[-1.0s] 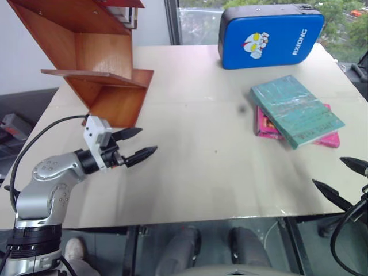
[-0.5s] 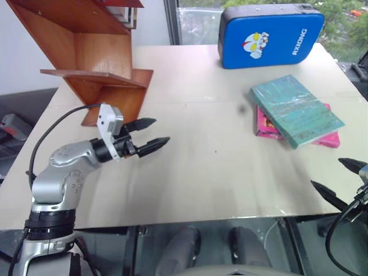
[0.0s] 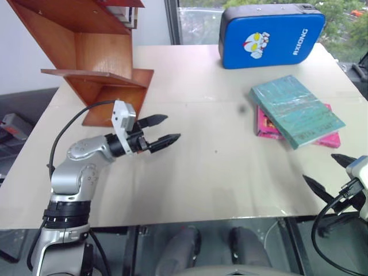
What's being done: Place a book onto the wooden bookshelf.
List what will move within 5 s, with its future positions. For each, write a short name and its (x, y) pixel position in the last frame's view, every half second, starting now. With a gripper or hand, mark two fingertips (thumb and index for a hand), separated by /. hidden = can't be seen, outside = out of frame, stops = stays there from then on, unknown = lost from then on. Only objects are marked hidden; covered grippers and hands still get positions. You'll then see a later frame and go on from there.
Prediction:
teal green book: (295, 109) (295, 109) (295, 109) (290, 109) (278, 113) (275, 113) (262, 114) (234, 122) (233, 124) (224, 131) (225, 133)
pink book: (296, 123) (296, 123) (296, 123) (292, 121) (286, 118) (284, 118) (273, 117) (244, 121) (243, 122) (241, 123) (245, 123)
left gripper: (168, 116)/(181, 135) (178, 115)/(191, 135) (195, 114)/(206, 139) (196, 113)/(209, 140) (193, 114)/(207, 139) (195, 114)/(208, 139) (193, 114)/(207, 140) (180, 120)/(194, 144) (175, 125)/(189, 148) (173, 129)/(187, 150) (168, 140)/(182, 157)
right gripper: (302, 175)/(331, 155) (317, 143)/(351, 126) (337, 103)/(352, 94) (321, 105)/(328, 98) (310, 104)/(313, 97) (337, 109)/(341, 103) (309, 114)/(313, 108) (277, 112)/(279, 106) (267, 112)/(267, 107) (258, 116)/(257, 110) (263, 151)/(279, 129)
human hand: outside outside outside outside (341, 62)/(338, 65) (337, 61)/(333, 61) (360, 85)/(358, 92) (360, 99)/(359, 102) outside outside outside

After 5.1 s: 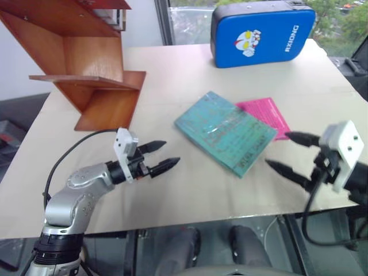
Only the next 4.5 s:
teal green book: (226, 133) (230, 133) (234, 134) (227, 129) (214, 110) (214, 58) (165, 37) (79, 45) (80, 56) (80, 67)
pink book: (246, 123) (252, 124) (257, 124) (258, 125) (256, 125) (254, 125) (249, 124) (248, 124) stops
left gripper: (167, 142)/(181, 158) (201, 145)/(198, 150) (213, 135)/(210, 146) (210, 131)/(207, 139) (193, 117)/(191, 121) (182, 76)/(178, 69) (128, 45)/(126, 36) (52, 48)/(55, 42) (89, 56)/(99, 70) (126, 64)/(142, 97)
right gripper: (265, 160)/(285, 134) (262, 183)/(281, 151) (259, 178)/(281, 145) (257, 174)/(280, 141) (250, 168)/(273, 136) (236, 158)/(255, 126) (221, 151)/(235, 120) (213, 142)/(225, 109) (216, 126)/(231, 92) (219, 110)/(238, 75)

